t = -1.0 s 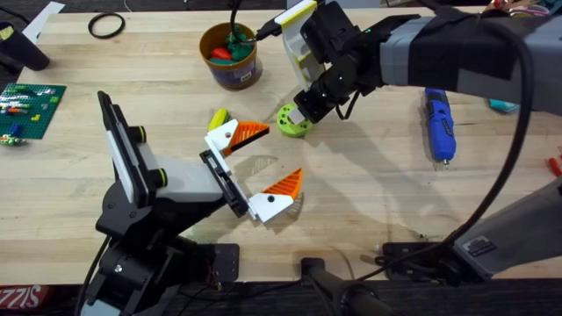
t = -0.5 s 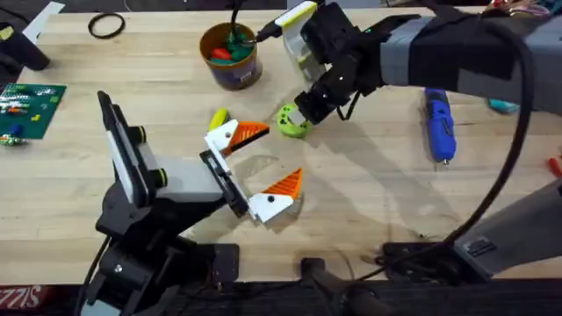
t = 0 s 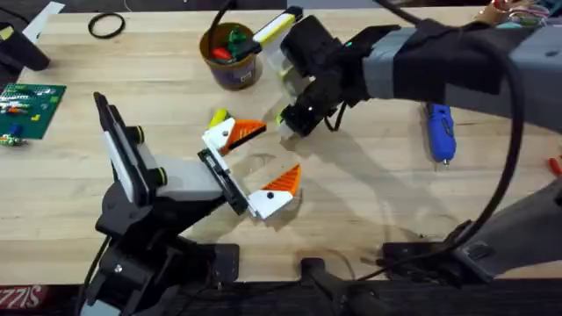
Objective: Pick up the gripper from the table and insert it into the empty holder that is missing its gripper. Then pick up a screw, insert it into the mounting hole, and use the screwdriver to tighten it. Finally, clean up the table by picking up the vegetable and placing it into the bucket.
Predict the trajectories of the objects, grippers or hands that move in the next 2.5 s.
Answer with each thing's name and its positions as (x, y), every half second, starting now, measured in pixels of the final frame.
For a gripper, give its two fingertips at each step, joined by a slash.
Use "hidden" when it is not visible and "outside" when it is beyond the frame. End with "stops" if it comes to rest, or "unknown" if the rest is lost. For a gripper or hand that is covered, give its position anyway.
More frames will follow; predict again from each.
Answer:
right gripper: (281, 126)/(286, 134) (270, 124)/(276, 131) (263, 118)/(268, 124) stops

